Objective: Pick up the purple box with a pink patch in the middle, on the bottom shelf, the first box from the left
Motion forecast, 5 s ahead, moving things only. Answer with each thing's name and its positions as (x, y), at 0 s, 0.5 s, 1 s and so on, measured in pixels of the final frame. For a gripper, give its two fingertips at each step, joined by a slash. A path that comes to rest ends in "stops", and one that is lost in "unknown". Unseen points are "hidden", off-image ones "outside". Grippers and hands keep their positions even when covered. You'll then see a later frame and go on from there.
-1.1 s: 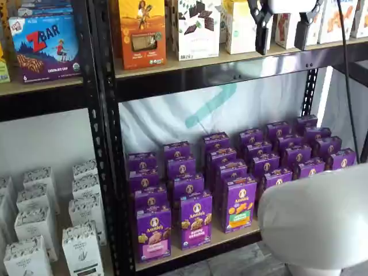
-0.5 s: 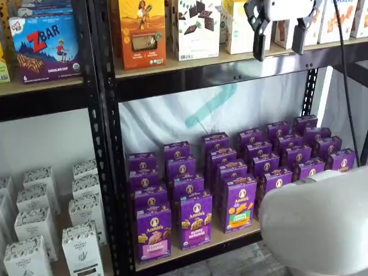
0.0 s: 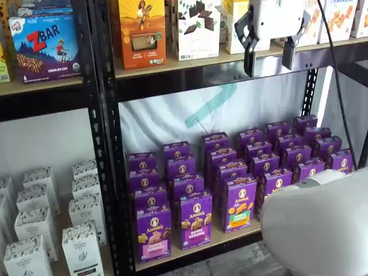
white gripper with black fingers: (251, 77)/(288, 70) (237, 106)/(272, 100) (226, 140)/(258, 134) (218, 167)/(248, 161) (207, 191)/(237, 185) (201, 207)/(229, 201) (194, 220)/(221, 214) (189, 225)/(215, 218) (181, 225)/(206, 218) (172, 221)/(197, 214) (168, 217)/(193, 210)

